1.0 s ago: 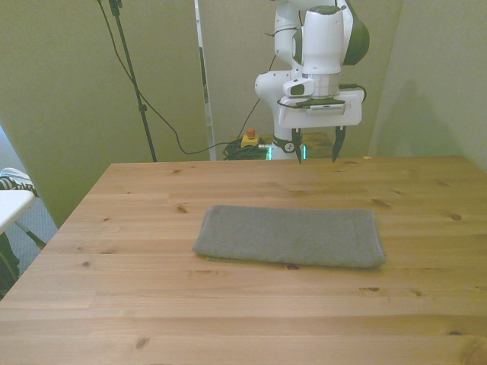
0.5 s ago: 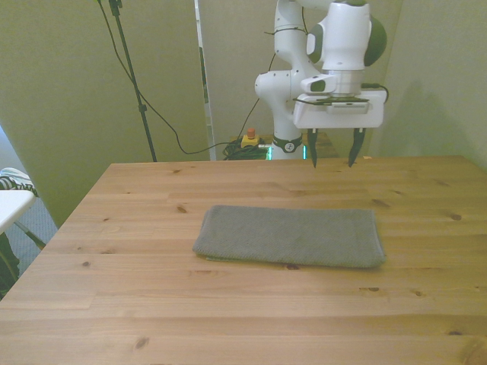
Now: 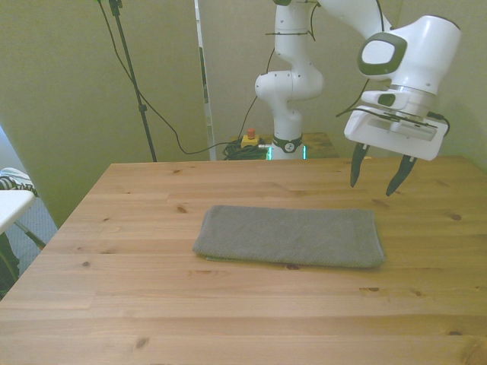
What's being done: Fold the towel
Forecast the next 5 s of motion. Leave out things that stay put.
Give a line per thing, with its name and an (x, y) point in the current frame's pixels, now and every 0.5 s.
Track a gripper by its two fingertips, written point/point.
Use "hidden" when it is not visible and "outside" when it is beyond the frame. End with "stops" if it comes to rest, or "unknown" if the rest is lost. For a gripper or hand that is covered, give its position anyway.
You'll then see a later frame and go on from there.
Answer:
grey towel: (290, 236) (290, 236) (290, 236) (290, 236) (287, 237) (286, 237) (281, 237) (278, 236) (275, 232) (258, 225) (243, 220)
gripper: (353, 183)/(386, 191) (373, 206)/(403, 217) (359, 216)/(387, 229) (349, 217)/(377, 231) (329, 219)/(358, 234) (329, 221)/(358, 235) (337, 225)/(351, 232) (342, 228)/(345, 229) (335, 209)/(335, 209) (287, 179)/(287, 179) (243, 174)/(243, 174)

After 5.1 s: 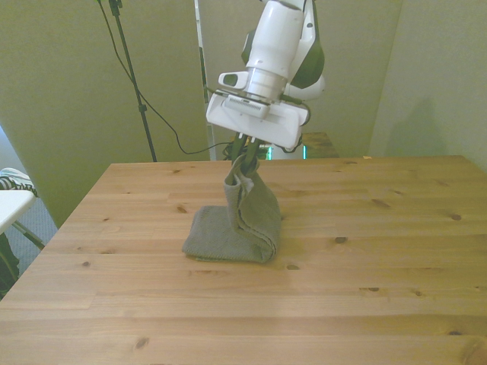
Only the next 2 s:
grey towel: (240, 219) (220, 220) (214, 221) stops
gripper: (234, 180)/(234, 181) (198, 192)/(198, 192) (197, 194)/(201, 196) (224, 168)/(241, 172) (277, 136)/(310, 136)

